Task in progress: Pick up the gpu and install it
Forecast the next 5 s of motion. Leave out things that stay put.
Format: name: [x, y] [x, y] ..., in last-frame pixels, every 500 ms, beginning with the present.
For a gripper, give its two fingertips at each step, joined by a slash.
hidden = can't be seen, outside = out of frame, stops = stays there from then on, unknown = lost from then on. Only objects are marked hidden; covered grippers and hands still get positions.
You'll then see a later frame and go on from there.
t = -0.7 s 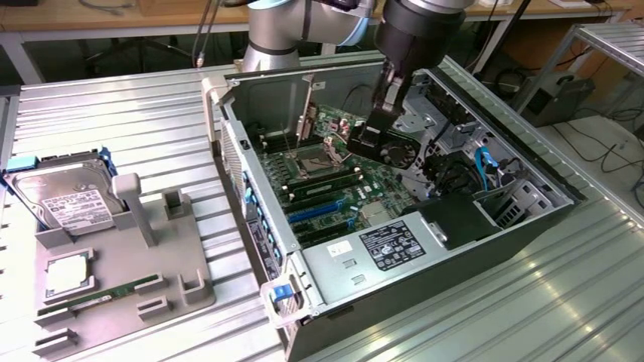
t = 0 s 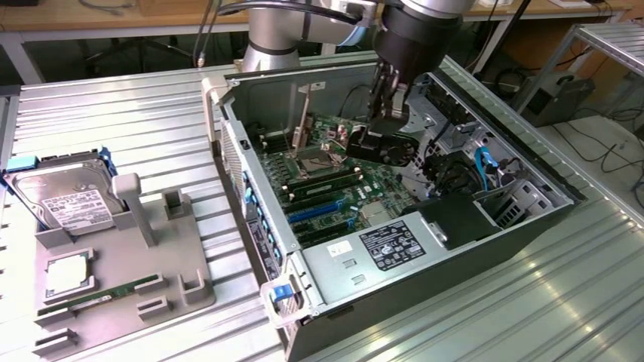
graphics card with black fan: [358, 139] [356, 142] [353, 146] [349, 151] [346, 157] [342, 162] [338, 166] [333, 171] [329, 175] [324, 180] [323, 183]
gripper: [421, 138]/[420, 146] [419, 140]/[420, 148] [417, 143]/[419, 151] [415, 147]/[418, 155] [411, 150]/[415, 159] [404, 155]/[407, 164] [396, 161]/[400, 170] [388, 168]/[391, 177] [384, 170]/[387, 179] [381, 175]/[385, 183] [379, 179]/[383, 187]

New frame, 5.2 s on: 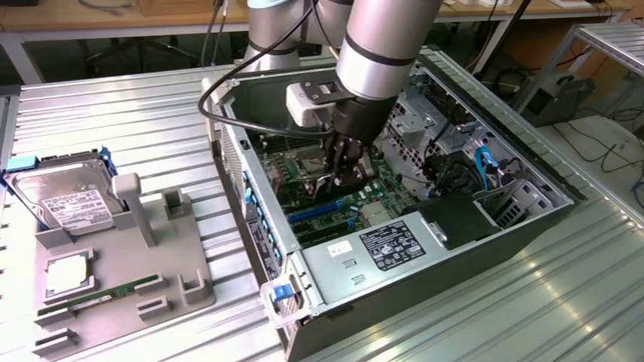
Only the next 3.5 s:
graphics card with black fan: [322, 184] [320, 188] [318, 192] [317, 196] [317, 199] stops
gripper: [378, 181]/[382, 189] [376, 184]/[380, 192] [373, 187]/[377, 195] [371, 190]/[374, 198] [370, 193]/[373, 201] stops

